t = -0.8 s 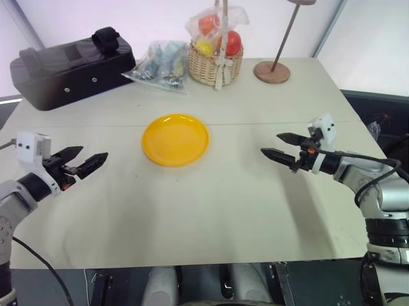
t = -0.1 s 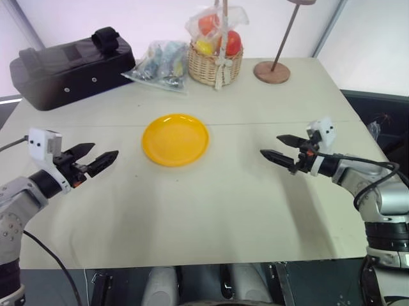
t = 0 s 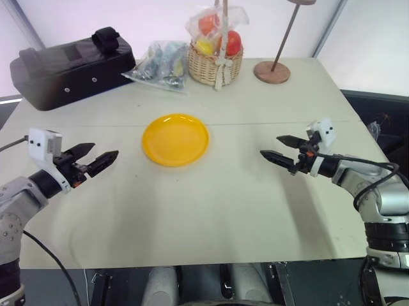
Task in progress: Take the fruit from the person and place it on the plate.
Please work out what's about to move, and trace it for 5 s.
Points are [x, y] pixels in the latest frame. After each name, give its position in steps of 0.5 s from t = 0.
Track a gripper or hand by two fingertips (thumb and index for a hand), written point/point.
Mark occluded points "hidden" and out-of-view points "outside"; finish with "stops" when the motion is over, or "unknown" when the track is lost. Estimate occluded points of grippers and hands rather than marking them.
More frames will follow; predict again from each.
orange fruit: hidden [399, 122] [320, 104] [255, 89] [256, 93] [261, 98] [261, 101] [223, 114] [195, 128] [190, 136] [192, 135]
left gripper: [119, 151]/[95, 143] [120, 150]/[96, 142] [124, 143]/[101, 135] [130, 133]/[109, 122] [144, 136]/[128, 118] [151, 145]/[135, 127] [150, 147]/[134, 130] [141, 162]/[122, 148] [135, 169]/[113, 157] [133, 164]/[110, 153] [130, 154]/[106, 145]
right gripper: [259, 151]/[276, 137] [259, 150]/[276, 137] [258, 151]/[275, 138] [257, 152]/[273, 139] [257, 129]/[276, 117] [249, 109]/[272, 96] [240, 103]/[265, 92] [204, 117]/[225, 106] [176, 129]/[195, 116] [171, 124]/[190, 111] [181, 99]/[203, 84]
person's hand: outside [391, 112]/[380, 121] [317, 90]/[298, 103] [257, 72]/[232, 88] [258, 76]/[232, 93] [264, 82]/[234, 100] [263, 84]/[234, 100] [321, 103]/[310, 110] [364, 116]/[366, 118] [369, 117]/[372, 119] [370, 116]/[373, 119]

